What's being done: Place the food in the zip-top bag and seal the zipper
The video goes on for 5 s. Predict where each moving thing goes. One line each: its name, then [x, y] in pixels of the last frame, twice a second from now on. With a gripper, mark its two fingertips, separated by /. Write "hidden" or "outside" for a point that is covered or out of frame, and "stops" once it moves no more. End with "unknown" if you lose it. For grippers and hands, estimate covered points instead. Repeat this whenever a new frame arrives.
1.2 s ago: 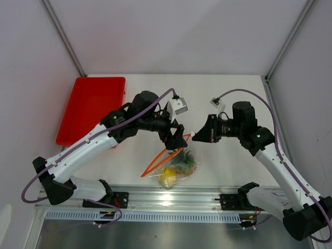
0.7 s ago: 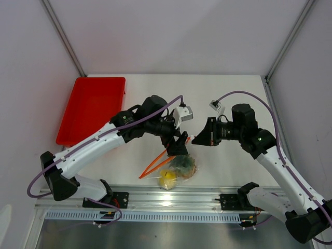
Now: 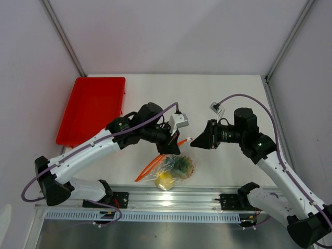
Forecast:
clear zip-top bag with orange zipper: [172, 167] [171, 168] [172, 168] [173, 168] [173, 168] [173, 169] [171, 171] [169, 172] stops
toy pineapple: [183, 167] [182, 168] [181, 170] [181, 170] [181, 170] [181, 170] [180, 170] [179, 171] stops
robot's left gripper: [180, 153]/[180, 153] [180, 153]/[180, 153] [180, 147]/[183, 156] [187, 141]/[189, 149] [190, 144]/[190, 145] [190, 144]/[190, 144] [183, 149]/[183, 150] stops
robot's right gripper: [191, 144]/[192, 143] [188, 145]/[188, 144] [188, 146]/[188, 146] [187, 147]/[187, 147] [187, 148]/[187, 148] [187, 146]/[187, 146] [191, 138]/[191, 138] [188, 144]/[190, 141] [184, 153]/[184, 150] [182, 155]/[182, 149] [179, 157]/[179, 150]

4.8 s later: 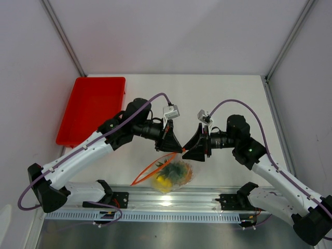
clear zip-top bag with orange zipper: [168, 172] [168, 171] [169, 170] [170, 167] [176, 163] [180, 160] [182, 152] [183, 138] [183, 132] stops
toy pineapple: [178, 172] [177, 172] [177, 171] [178, 168] [186, 164] [187, 162] [187, 155] [190, 143] [191, 137] stops
yellow toy pear: [163, 182] [163, 182] [162, 181] [164, 179] [170, 177] [172, 176] [172, 165] [172, 146] [173, 137] stops
robot's left gripper: [183, 151]/[183, 151] [183, 151]/[183, 151] [181, 146]/[181, 147] [177, 147]/[177, 147] [167, 156]/[168, 156] [154, 169]/[154, 169] [144, 163]/[153, 172] [132, 136]/[148, 143] [140, 141]/[154, 149] [141, 135]/[156, 143] [149, 122]/[163, 123]
robot's right gripper: [182, 156]/[182, 149] [177, 157]/[177, 156] [176, 151]/[176, 151] [177, 146]/[177, 146] [186, 136]/[186, 136] [192, 133]/[192, 133] [192, 131]/[192, 131] [199, 108]/[199, 108] [196, 117]/[196, 117] [197, 106]/[209, 112] [209, 111]/[224, 116]

